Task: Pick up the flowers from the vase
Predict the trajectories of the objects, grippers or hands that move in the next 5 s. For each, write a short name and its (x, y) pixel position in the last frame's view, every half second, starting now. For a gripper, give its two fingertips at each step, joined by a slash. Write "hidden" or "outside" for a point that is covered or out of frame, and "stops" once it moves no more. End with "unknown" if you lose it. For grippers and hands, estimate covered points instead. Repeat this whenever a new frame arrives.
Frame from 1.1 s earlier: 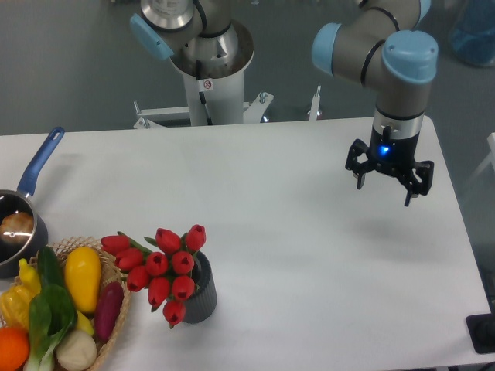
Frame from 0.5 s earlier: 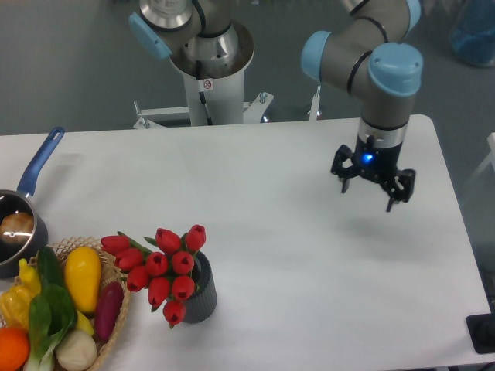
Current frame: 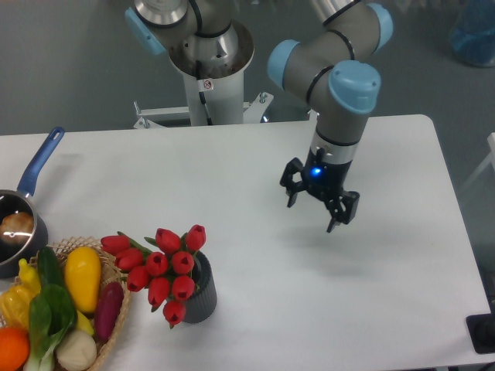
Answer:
red tulip bouquet: (162, 269) (162, 269) (162, 269) (152, 266) (142, 264) (141, 260) (146, 256) (132, 234) (114, 199) (169, 178) (311, 164)
dark gray ribbed vase: (193, 288) (193, 288) (193, 288) (189, 290) (184, 292) (181, 287) (180, 276) stops
gripper: (330, 227)/(293, 205) (279, 241)/(242, 214) (218, 249)/(183, 214) (199, 267)/(167, 229) (184, 275)/(155, 236) (162, 258)/(162, 258) (175, 257)/(175, 257) (161, 238)/(161, 238) (134, 198)/(134, 198) (145, 183)/(145, 183) (324, 165)/(324, 165)

